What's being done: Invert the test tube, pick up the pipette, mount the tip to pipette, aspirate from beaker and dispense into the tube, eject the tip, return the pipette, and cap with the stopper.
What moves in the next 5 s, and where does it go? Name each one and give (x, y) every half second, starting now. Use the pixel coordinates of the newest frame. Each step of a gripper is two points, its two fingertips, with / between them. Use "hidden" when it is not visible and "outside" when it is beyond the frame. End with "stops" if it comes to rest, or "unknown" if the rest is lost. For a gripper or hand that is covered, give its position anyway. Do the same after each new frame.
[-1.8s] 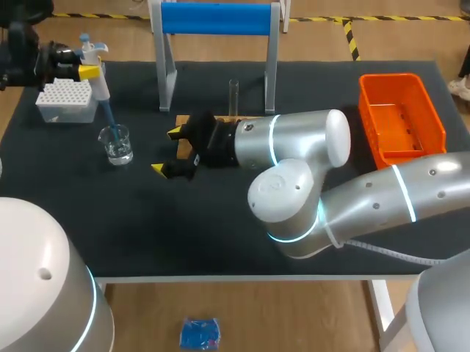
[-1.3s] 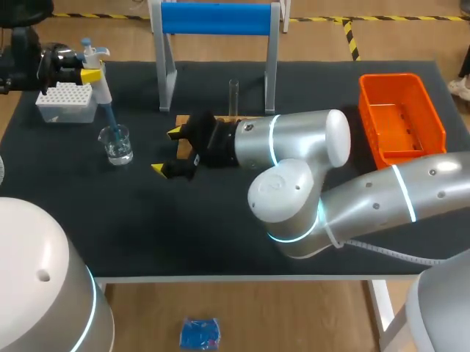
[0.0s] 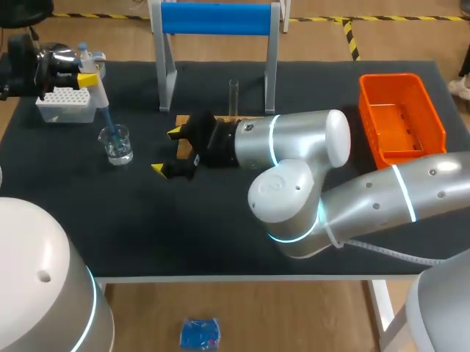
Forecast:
robot's right gripper: (152, 167)/(166, 138) (152, 167)/(166, 138) (152, 167)/(166, 138) (150, 152)/(166, 121) (142, 103)/(158, 69) (122, 69)/(131, 36) (106, 48)/(108, 37) (96, 39)/(96, 39) (83, 38)/(83, 38) (75, 41)/(75, 41) (76, 43)/(76, 43)

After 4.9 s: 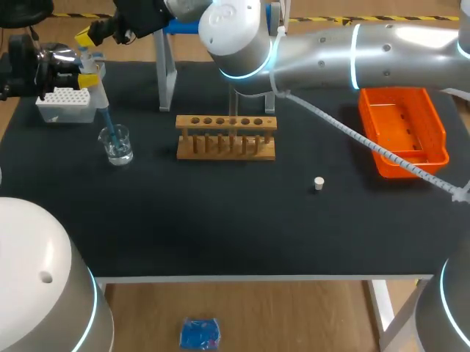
robot's right gripper: (76, 43)/(76, 43) (78, 46)/(78, 46) (80, 52)/(80, 52) (80, 54)/(80, 54) (75, 40)/(75, 39) (89, 32)/(94, 15) (158, 31)/outside (231, 42)/(234, 12) (267, 80)/(272, 51) (270, 96)/(271, 68) (267, 102)/(264, 75)

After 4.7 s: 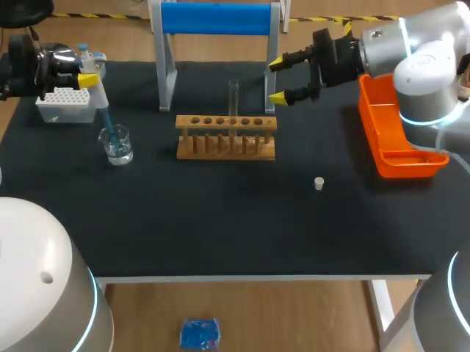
white pipette with blue tip: (98, 95) (98, 95) (98, 95) (98, 95) (96, 90) (94, 80) (106, 62) (129, 40) (151, 18) (200, 5) (226, 4)
robot's left gripper: (98, 69)/(98, 76) (98, 69)/(98, 76) (98, 69)/(98, 76) (98, 69)/(98, 76) (97, 65)/(96, 71) (95, 54)/(94, 61) (98, 41)/(97, 48) (111, 15)/(109, 22) outside outside outside
robot's right gripper: (268, 98)/(267, 71) (268, 104)/(264, 78) (271, 110)/(264, 84) stops

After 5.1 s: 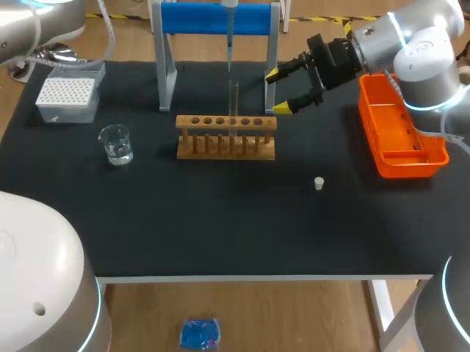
white pipette with blue tip: (230, 4) (229, 4) (230, 4) (233, 5) (237, 8) (236, 12) (235, 16) (233, 20) (230, 21) (230, 18) (230, 15)

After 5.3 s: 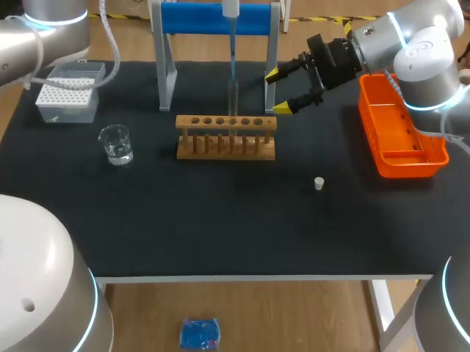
white pipette with blue tip: (231, 13) (231, 18) (229, 21) (229, 22) (229, 23) (229, 23) (229, 24) (231, 29) (230, 32) (231, 34) (231, 36)
robot's left gripper: outside outside outside outside outside outside outside outside outside/(237, 1) outside/(239, 3) (240, 0)/(239, 7)

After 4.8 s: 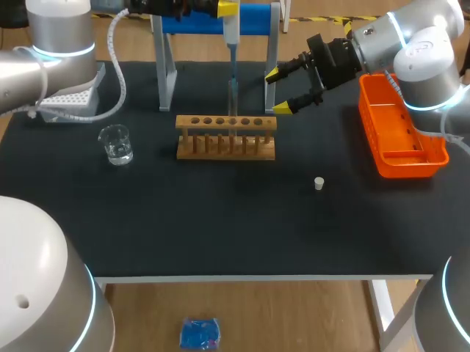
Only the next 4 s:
robot's left gripper: outside/(239, 5) (240, 2)/(239, 8) (240, 4)/(239, 11) (240, 7)/(239, 13) stops
robot's right gripper: (271, 110)/(264, 84) (271, 110)/(264, 84) (271, 110)/(264, 84) (271, 110)/(264, 84) (271, 110)/(264, 84) (271, 110)/(264, 84) (271, 110)/(264, 84) (275, 94)/(270, 68) (290, 49)/(290, 26)

